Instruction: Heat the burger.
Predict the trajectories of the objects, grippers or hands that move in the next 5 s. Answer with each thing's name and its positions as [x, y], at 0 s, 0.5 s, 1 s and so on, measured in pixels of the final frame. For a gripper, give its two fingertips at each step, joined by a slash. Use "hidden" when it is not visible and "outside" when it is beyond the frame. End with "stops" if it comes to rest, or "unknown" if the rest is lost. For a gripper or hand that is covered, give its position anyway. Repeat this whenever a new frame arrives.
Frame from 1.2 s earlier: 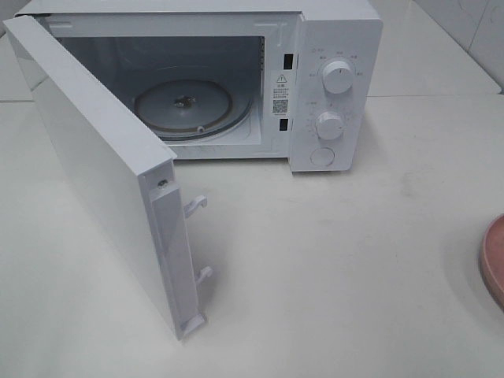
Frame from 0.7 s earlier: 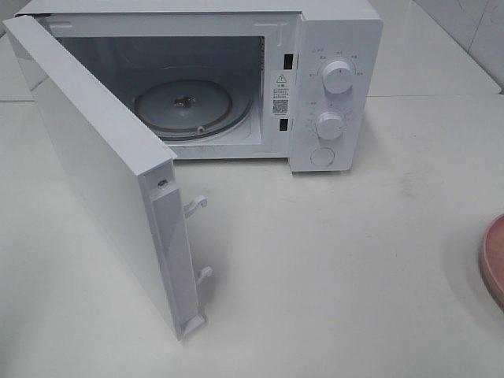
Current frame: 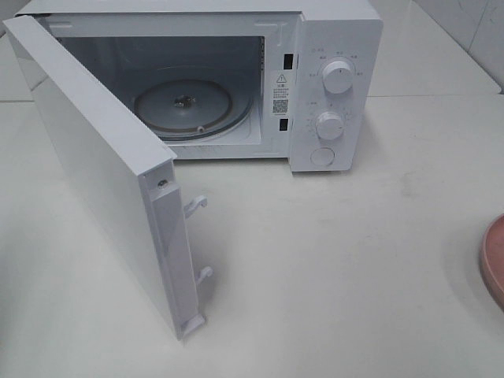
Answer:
white microwave door: [109, 172] [109, 172] [109, 172] [126, 155] [161, 115] [162, 99] [161, 94] stops
black robot gripper: outside outside outside [90, 156]/[66, 116] [158, 122]/[125, 88] [209, 99]/[171, 70] [241, 98]/[203, 72] [250, 100]/[212, 75] outside outside outside

